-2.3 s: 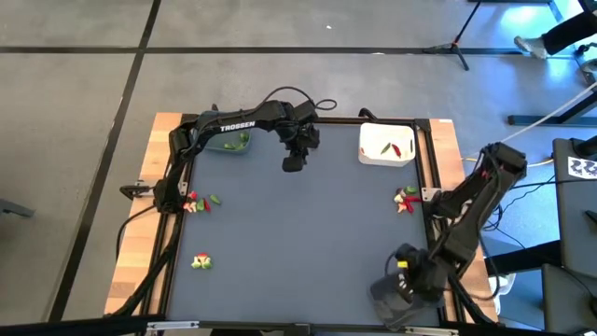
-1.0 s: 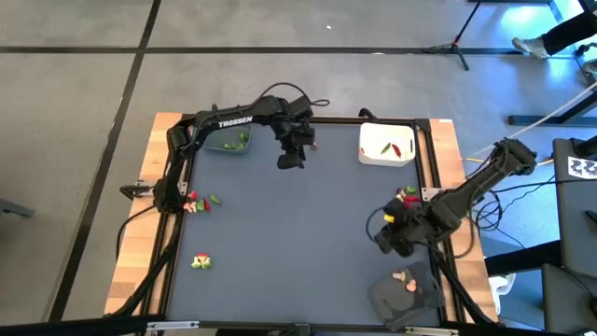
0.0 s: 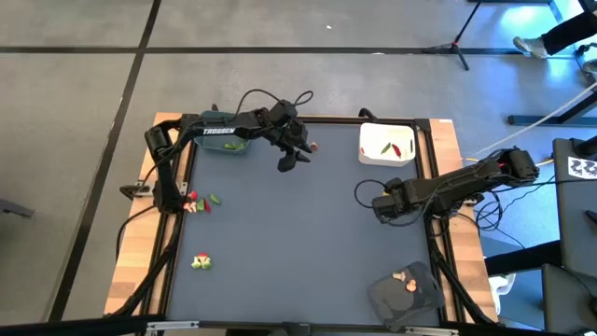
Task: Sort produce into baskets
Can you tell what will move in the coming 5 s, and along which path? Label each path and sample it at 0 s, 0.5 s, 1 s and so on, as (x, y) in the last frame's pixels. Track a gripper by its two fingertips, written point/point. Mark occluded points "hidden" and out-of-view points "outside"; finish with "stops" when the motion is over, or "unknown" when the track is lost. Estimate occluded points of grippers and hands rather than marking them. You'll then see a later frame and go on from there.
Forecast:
robot's right gripper: (395, 209)/(403, 205) (400, 212)/(406, 208) (391, 215)/(393, 214) (383, 251)/(385, 249) (401, 288)/(403, 286) (397, 286)/(404, 278) (389, 223)/(401, 215) (395, 207)/(405, 203) (393, 197)/(402, 195) (393, 200)/(399, 198) (395, 197)/(395, 196)

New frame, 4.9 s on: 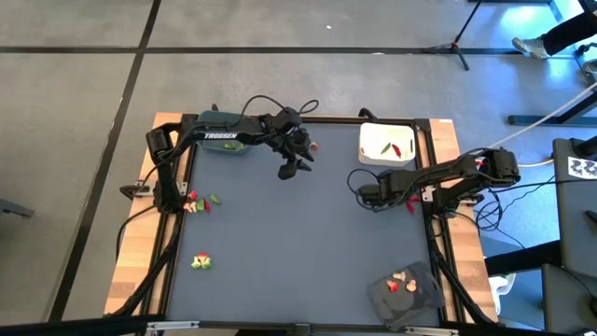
robot's right gripper: (395, 197)/(396, 197) (382, 203)/(383, 203) (383, 256)/(384, 255) (404, 290)/(405, 289) (411, 283)/(412, 282) (406, 281)/(410, 278) (386, 272)/(396, 266) (381, 229)/(392, 222) (388, 195)/(400, 189) (392, 191)/(404, 186) (393, 193)/(405, 189)

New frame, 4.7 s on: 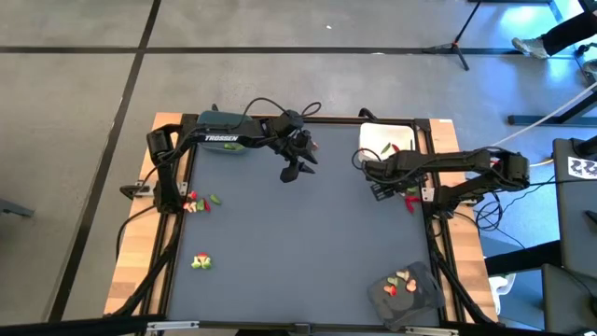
brown-capped toy mushroom: (313, 147) (313, 147) (313, 147) (313, 147) (313, 147) (313, 147) (313, 147) (313, 147) (313, 147) (308, 151) (300, 159)
robot's left gripper: (317, 165)/(314, 173) (317, 165)/(314, 173) (317, 165)/(314, 173) (317, 165)/(314, 173) (317, 165)/(314, 173) (318, 165)/(316, 174) (319, 165)/(316, 174) (318, 160)/(316, 169) (312, 141)/(314, 150) (314, 137)/(317, 144) (311, 147)/(312, 153)
robot's right gripper: (391, 191)/(403, 186) (391, 192)/(402, 189) (394, 192)/(397, 191) (383, 197)/(386, 196) (375, 228)/(377, 226) (391, 272)/(396, 270) (407, 283)/(413, 280) (392, 278)/(403, 272) (356, 229)/(366, 221) (353, 217)/(362, 209) (353, 218)/(362, 209)

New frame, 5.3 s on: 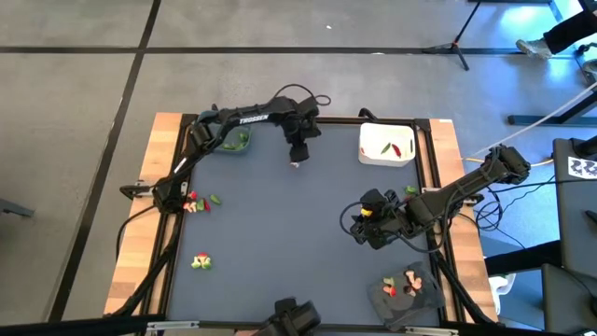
brown-capped toy mushroom: (295, 163) (290, 164) (285, 165) (282, 165) hidden hidden hidden hidden (328, 208) (334, 220) (334, 217)
robot's left gripper: (302, 150)/(303, 155) (294, 154)/(295, 160) (287, 159)/(288, 165) (283, 157)/(284, 163) (281, 159)/(282, 164) (282, 159)/(283, 163) (287, 163)/(287, 165) (314, 175)/(314, 177) (328, 211)/(326, 214) stops
robot's right gripper: (353, 218)/(362, 209) (353, 218)/(362, 209) (353, 218)/(362, 209) (353, 218)/(362, 209) (353, 219)/(362, 210) (353, 219)/(362, 210) (350, 218)/(359, 208) (337, 210)/(344, 197) (326, 218)/(330, 203) (325, 220)/(327, 212) (326, 219)/(326, 216)

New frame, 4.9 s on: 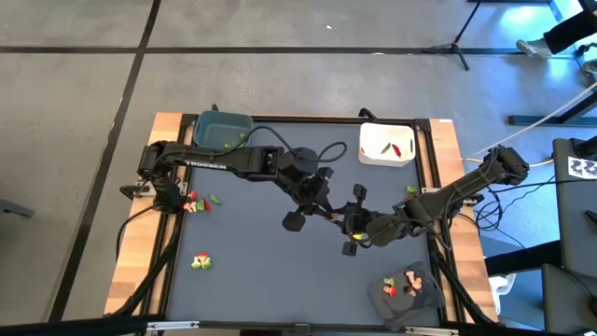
brown-capped toy mushroom: (334, 217) (333, 217) (345, 238) hidden hidden hidden (352, 255) stops
robot's left gripper: (332, 214)/(331, 217) (332, 213)/(330, 217) (304, 207)/(300, 218) (272, 230)/(269, 239) (252, 231)/(252, 239) (247, 231)/(247, 239) (257, 230)/(257, 238) (289, 231)/(287, 239) (289, 229)/(287, 238) stops
robot's right gripper: (326, 219)/(327, 214) (326, 218)/(326, 218) (336, 238)/(336, 238) (386, 274)/(386, 273) (403, 277)/(403, 277) (406, 287)/(409, 281) (405, 294)/(409, 286) (355, 259)/(358, 249) (348, 261)/(351, 252) (353, 257)/(353, 255) (362, 257)/(364, 250)

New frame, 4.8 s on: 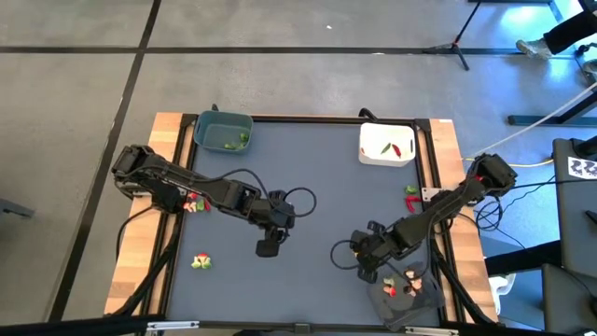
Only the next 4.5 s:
brown-capped toy mushroom: (355, 254) hidden hidden hidden hidden hidden hidden hidden hidden (410, 306)
robot's left gripper: (290, 227)/(288, 235) (290, 226)/(288, 235) (290, 226)/(289, 235) (290, 226)/(288, 234) (290, 226)/(289, 234) (290, 226)/(289, 235) (288, 216)/(287, 230) (236, 203)/(238, 216) (222, 197)/(222, 210) (220, 199)/(220, 211)
robot's right gripper: (358, 260)/(359, 255) (363, 255)/(365, 247) (364, 252)/(364, 251) (369, 271)/(369, 269) (395, 293)/(396, 291) (393, 289)/(396, 282) (388, 300)/(390, 287) (363, 275)/(366, 261) (348, 251)/(352, 237) (341, 234)/(347, 222)

